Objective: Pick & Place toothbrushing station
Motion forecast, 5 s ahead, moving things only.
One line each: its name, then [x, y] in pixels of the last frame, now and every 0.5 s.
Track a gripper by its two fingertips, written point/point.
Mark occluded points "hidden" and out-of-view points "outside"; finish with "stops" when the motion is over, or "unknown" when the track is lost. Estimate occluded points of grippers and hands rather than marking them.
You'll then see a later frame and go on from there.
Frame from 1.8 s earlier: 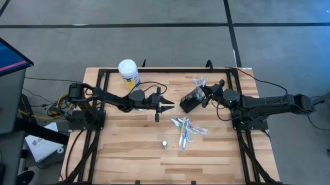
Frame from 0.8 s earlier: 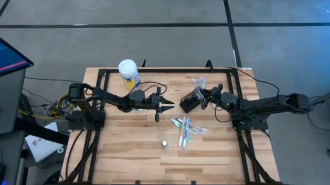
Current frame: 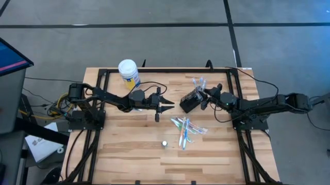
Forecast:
robot's right gripper: [198, 91]/[200, 89] [196, 92]/[199, 88] [195, 91]/[199, 87] [196, 91]/[200, 87] [200, 95]/[203, 90] [201, 104]/[203, 99] [200, 115]/[200, 111] [201, 126]/[201, 123] [206, 130]/[206, 127] [207, 131]/[207, 128] [208, 132]/[209, 129]

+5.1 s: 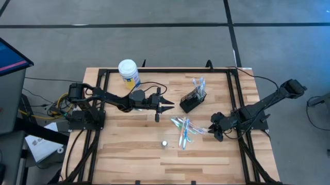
wrapped pink toothbrush: [193, 125] [193, 125] [194, 125] [195, 123] [197, 117] [196, 110] [189, 111] [188, 111] [186, 111] stops
robot's left gripper: [175, 104]/[174, 107] [174, 104]/[174, 107] [174, 104]/[174, 107] [174, 104]/[174, 107] [175, 104]/[174, 107] [175, 105]/[175, 108] [175, 109]/[175, 112] [178, 113]/[178, 116] [178, 108]/[178, 115] [179, 103]/[179, 112] [182, 104]/[181, 113]
robot's right gripper: [208, 132]/[209, 129] [208, 132]/[209, 129] [207, 131]/[207, 131] [208, 128]/[208, 128] [210, 118]/[210, 118] [202, 113]/[202, 113] [194, 113]/[194, 113] [190, 112]/[190, 112] [187, 113]/[187, 113] stops

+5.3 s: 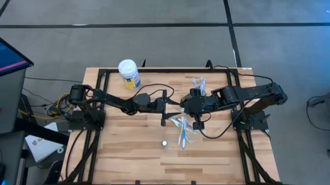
wrapped pink toothbrush: [184, 112] [183, 111] [182, 111] [181, 109] [180, 105] [177, 101] [180, 94] [183, 93] [186, 92] [189, 92] [190, 93]
robot's left gripper: [182, 105]/[181, 113] [182, 106]/[181, 111] [182, 109]/[182, 110] [181, 106]/[181, 107] [180, 104]/[180, 104] [178, 98]/[178, 99] [182, 95]/[182, 96] [187, 94]/[187, 94] [188, 91]/[188, 92] [192, 92]/[192, 92] [192, 93]/[192, 93]
robot's right gripper: [185, 112]/[185, 112] [184, 110]/[184, 110] [184, 110]/[184, 110] [186, 107]/[186, 107] [192, 105]/[192, 105] [193, 107]/[194, 103] [196, 112]/[197, 107] [206, 111]/[207, 107] [208, 111]/[210, 108] [207, 109]/[209, 106] [206, 109]/[208, 105]

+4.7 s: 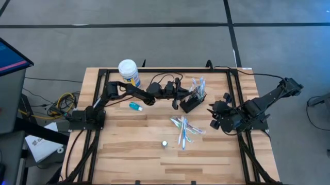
wrapped pink toothbrush: [190, 92] [190, 93] [190, 94] [187, 97] [185, 99] stops
robot's left gripper: [192, 92]/[192, 92] [192, 93]/[192, 94] [192, 93]/[192, 95] [188, 91]/[188, 94] [188, 91]/[188, 96] [177, 91]/[177, 96] [171, 101]/[171, 106] [171, 106]/[170, 111] stops
robot's right gripper: [207, 109]/[209, 105] [205, 110]/[207, 106] [205, 110]/[207, 107] [205, 110]/[207, 107] [205, 110]/[206, 107] [205, 110]/[206, 107] [202, 118]/[204, 115] [204, 128]/[205, 124] [204, 131]/[206, 128] [203, 134]/[205, 130] [203, 135]/[205, 129]

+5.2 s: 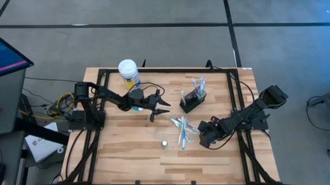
wrapped purple toothbrush: [191, 126] [191, 125] [191, 125] [192, 122] [192, 120] [190, 118] stops
robot's left gripper: [171, 106]/[170, 111] [171, 106]/[170, 111] [171, 106]/[170, 111] [171, 106]/[170, 111] [171, 113]/[169, 118] [172, 116]/[171, 122] [183, 115]/[182, 121] [188, 117]/[187, 123] [191, 115]/[190, 120] [192, 117]/[191, 122] [193, 118]/[192, 123]
robot's right gripper: [203, 136]/[205, 130] [203, 134]/[204, 131] [202, 133]/[202, 133] [206, 127]/[206, 127] [201, 123]/[201, 123] [197, 120]/[197, 120] [196, 119]/[196, 119] stops

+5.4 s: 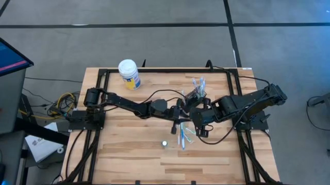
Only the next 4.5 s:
wrapped purple toothbrush: [188, 117] [188, 118] [186, 120] [173, 116] [166, 108] [166, 101] [173, 95] [177, 92] [180, 90] [181, 91]
robot's left gripper: [193, 120]/[193, 121] [192, 122]/[192, 122] [191, 123]/[191, 123] [181, 118]/[181, 118] [175, 110]/[175, 110] [172, 102]/[172, 102] [182, 94]/[182, 95] [186, 91]/[186, 92] stops
robot's right gripper: [195, 119]/[195, 119] [194, 119]/[194, 119] [197, 120]/[197, 116] [195, 117]/[196, 112] [194, 117]/[195, 112] [194, 115]/[196, 111] [198, 116]/[200, 112] [197, 119]/[199, 115] stops

